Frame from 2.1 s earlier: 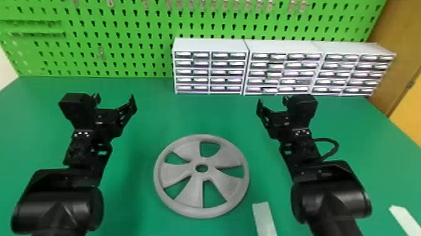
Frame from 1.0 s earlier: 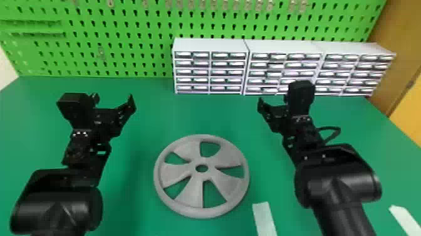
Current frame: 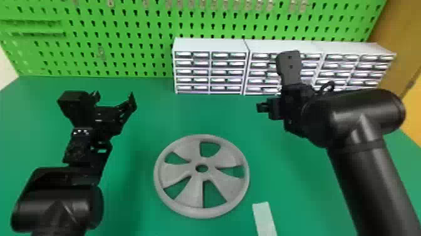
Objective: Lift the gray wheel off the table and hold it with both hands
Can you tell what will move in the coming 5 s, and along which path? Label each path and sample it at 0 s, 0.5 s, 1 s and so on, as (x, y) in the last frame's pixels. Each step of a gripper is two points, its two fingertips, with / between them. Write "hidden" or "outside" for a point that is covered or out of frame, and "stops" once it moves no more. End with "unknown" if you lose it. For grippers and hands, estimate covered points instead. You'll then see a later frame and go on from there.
robot's right gripper: (263, 103)/(284, 100) (248, 123)/(268, 121) (241, 143)/(261, 143) (234, 151)/(253, 150) (233, 158)/(252, 157) (234, 160)/(253, 159) (235, 166)/(254, 164) (237, 168)/(255, 166) (236, 168)/(254, 167) (243, 171)/(247, 171) (243, 171)/(247, 171)

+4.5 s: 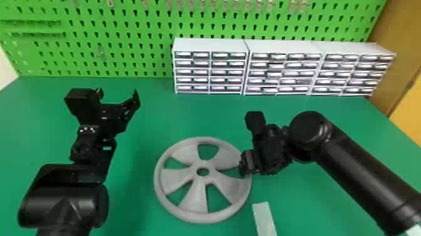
gray wheel: (203, 179) (199, 171) (196, 163) (192, 156) (188, 136) (184, 117) (185, 105) (187, 96) (192, 93) stops
robot's left gripper: (105, 88)/(136, 89) (105, 88)/(136, 89) (105, 87)/(136, 88) (105, 87)/(135, 88) (104, 86)/(135, 87) (104, 85)/(134, 86) (106, 84)/(138, 84) (111, 90)/(143, 89) (115, 91)/(147, 90) (114, 93)/(145, 91) (113, 115)/(143, 109)
robot's right gripper: (243, 171)/(247, 171) (243, 171)/(247, 171) (242, 168)/(246, 168) (233, 148)/(237, 147) (227, 122)/(231, 122) (226, 106)/(230, 106) (222, 96)/(226, 96) (233, 85)/(237, 84) (239, 84)/(244, 83) stops

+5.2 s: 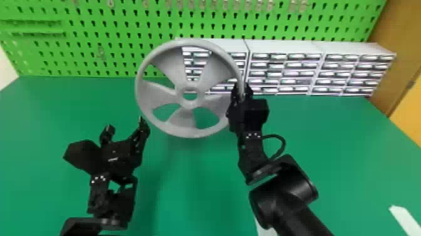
gray wheel: (189, 89) (182, 88) stops
robot's left gripper: (115, 122)/(143, 115) (123, 121)/(147, 115) (128, 115)/(151, 109) (128, 111)/(150, 105) (134, 111)/(144, 108) (140, 108)/(145, 106) (136, 107)/(141, 105) (133, 105)/(137, 104) stops
robot's right gripper: (238, 80)/(243, 80) (231, 79)/(236, 78) (229, 77)/(233, 77) (229, 77)/(234, 76) (229, 76)/(234, 76) (229, 76)/(234, 76) (230, 77)/(234, 77) (230, 85)/(235, 85) stops

